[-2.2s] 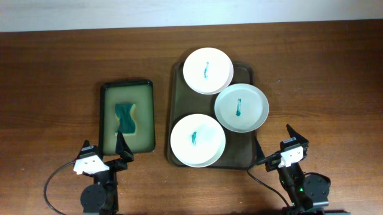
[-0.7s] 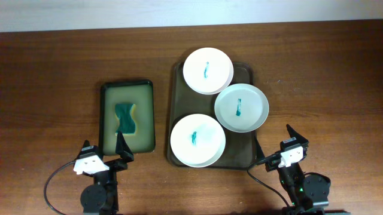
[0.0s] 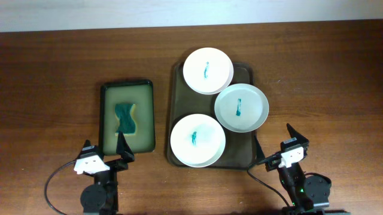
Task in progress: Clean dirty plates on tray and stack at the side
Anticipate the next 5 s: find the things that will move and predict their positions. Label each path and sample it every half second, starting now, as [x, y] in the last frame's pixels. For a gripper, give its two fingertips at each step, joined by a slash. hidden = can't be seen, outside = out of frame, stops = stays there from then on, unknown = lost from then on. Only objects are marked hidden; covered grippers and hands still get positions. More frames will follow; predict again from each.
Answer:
green and yellow sponge: [126, 118] [126, 118] [126, 121] [127, 121] [128, 122] [131, 122] [130, 122] [128, 119] [126, 115] [125, 112] [137, 113]
robot's left gripper: [90, 141]/[119, 132] [94, 107]/[127, 104] [127, 119]/[146, 117] [124, 120]/[138, 117] [128, 121]/[131, 120] [121, 121]/[134, 120] [123, 115]/[135, 113] [129, 110]/[129, 110] [126, 103]/[126, 103] [126, 103]/[126, 103] [142, 109]/[142, 109]
robot's right gripper: [255, 135]/[286, 124] [258, 123]/[289, 108] [240, 127]/[255, 126] [228, 133]/[240, 130] [229, 136]/[241, 133] [229, 136]/[241, 133] [230, 136]/[242, 132] [236, 133]/[250, 133] [237, 133]/[250, 133] [237, 133]/[250, 133] [224, 144]/[232, 143]

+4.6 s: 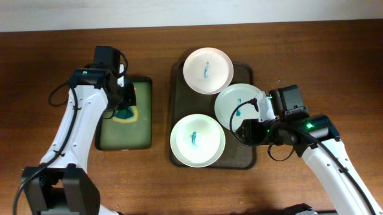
green and yellow sponge: [125, 112] [141, 113] [161, 109] [177, 114] [193, 119] [189, 127] [138, 112] [129, 116] [129, 122] [129, 127] [129, 127]
cream white plate: [197, 140] [199, 139] [201, 134] [202, 129] [203, 124] [200, 123] [200, 127] [206, 122] [213, 115] [218, 109] [218, 110]
pale blue plate: [241, 107] [242, 107] [246, 105] [248, 103] [251, 101] stops
robot's left gripper: [126, 103]/[126, 103] [144, 110]/[144, 110] [164, 103]/[164, 103] [212, 127]/[212, 127] [190, 117]/[190, 117] [197, 127]/[197, 127] [157, 102]/[157, 102] [126, 121]/[126, 121] stops
robot's right gripper: [237, 133]/[250, 133] [221, 144]/[229, 143] [227, 133]/[227, 133] [234, 133]/[234, 133] [225, 123]/[226, 123] [226, 125]/[226, 126] [226, 128]/[226, 128] [230, 120]/[230, 119] [239, 109]/[239, 109] [224, 107]/[225, 107] [226, 105]/[226, 105]

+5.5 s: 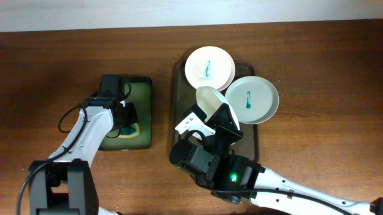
green and yellow sponge: [129, 127] [129, 127] [129, 127] [129, 127] [129, 128] [129, 128] [129, 129] [130, 125] [133, 125] [135, 107] [160, 115]
cream white plate: [218, 110] [220, 124] [217, 122] [211, 108] [299, 100] [315, 106] [310, 114] stops
pale blue plate: [252, 100] [250, 100] [250, 99] [251, 98] [251, 97] [250, 102] [248, 109] [210, 133] [210, 133] [210, 133] [210, 130]
robot's left gripper: [126, 120]/[126, 120] [126, 121]/[126, 121] [127, 121]/[127, 121] [127, 121]/[127, 121] [127, 121]/[127, 121] [127, 121]/[127, 121] [127, 123]/[127, 123] [128, 119]/[128, 119] [134, 121]/[134, 121] [136, 102]/[136, 102] [197, 111]/[197, 111]
robot's right gripper: [226, 105]/[226, 105] [261, 103]/[261, 103] [242, 129]/[244, 129] [236, 107]/[236, 107] [320, 104]/[320, 104] [306, 94]/[318, 100] [275, 109]/[275, 109] [237, 127]/[245, 127] [239, 124]/[250, 124] [232, 130]/[236, 130] [234, 128]/[234, 128]

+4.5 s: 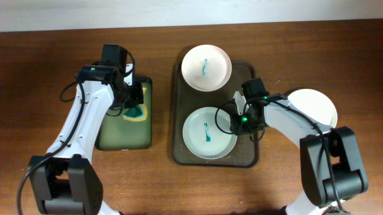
green and yellow sponge: [135, 107] [160, 115] [185, 122] [198, 127] [202, 126] [215, 129] [172, 102] [143, 116] [125, 125] stops
pale blue plate: [210, 133] [210, 130] [209, 127] [210, 124] [211, 122] [211, 119] [211, 120] [217, 111] [223, 106] [227, 106] [228, 105]
robot's left gripper: [136, 102]/[136, 102] [197, 111]/[197, 111] [194, 122]/[194, 122] [226, 126]/[226, 126] [187, 119]/[187, 119] [221, 122]/[221, 122] [174, 93]/[174, 93] [123, 118]/[123, 118] stops
robot's right gripper: [232, 130]/[236, 130] [234, 128]/[234, 128] [233, 127]/[234, 127] [238, 126]/[238, 126] [234, 126]/[234, 126] [235, 126]/[236, 126] [235, 125]/[235, 125] [244, 112]/[244, 112] [245, 106]/[245, 106] stops

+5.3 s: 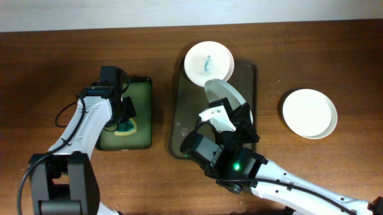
green and yellow sponge: [125, 125] [125, 125] [125, 125] [125, 125] [125, 125] [125, 125] [125, 125] [128, 124] [132, 122] [131, 122] [179, 113]
pale blue plate: [229, 104] [261, 102] [296, 107] [306, 110] stops
pale pink plate: [209, 64] [209, 64] [209, 64] [209, 67] [207, 74] [211, 83] [214, 97] [216, 122] [212, 128] stops
robot's left gripper: [123, 117]/[123, 117] [123, 118]/[123, 118] [123, 118]/[123, 118] [123, 118]/[123, 118] [123, 118]/[123, 118] [123, 118]/[123, 118] [123, 118]/[123, 118] [128, 118]/[128, 118] [133, 119]/[133, 119] [129, 118]/[129, 118] [200, 110]/[200, 110]
robot's right gripper: [247, 105]/[247, 104] [304, 107]/[304, 107] [319, 127]/[320, 128] [234, 72]/[247, 72] [230, 73]/[232, 73] [237, 91]/[247, 92] [236, 89]/[236, 89] [236, 125]/[240, 125] [236, 127]/[244, 127] [237, 123]/[246, 123] [235, 127]/[235, 127]

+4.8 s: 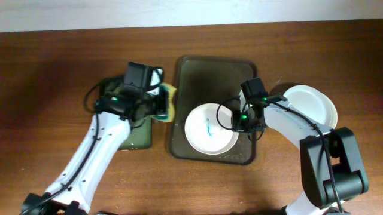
green and yellow sponge: [165, 105] [201, 125] [218, 129] [198, 124] [156, 99] [140, 113] [131, 122] stops
pale pink plate: [212, 128] [210, 128] [209, 126] [208, 126] [209, 124] [214, 116] [217, 102] [224, 106] [225, 105] [225, 105] [263, 88]
robot's left gripper: [159, 101]/[159, 101] [217, 126]/[217, 126] [222, 118]/[222, 118] [190, 114]/[190, 114] [140, 90]/[140, 90] [124, 112]/[138, 109] [114, 111]/[142, 104] stops
robot's right gripper: [236, 127]/[236, 127] [235, 127]/[235, 127] [234, 127]/[234, 127] [233, 127]/[233, 127] [233, 127]/[233, 127] [233, 127]/[234, 127] [243, 99]/[243, 99] [240, 101]/[240, 101] [241, 100]/[241, 100] [241, 100]/[241, 100] [261, 91]/[261, 91]

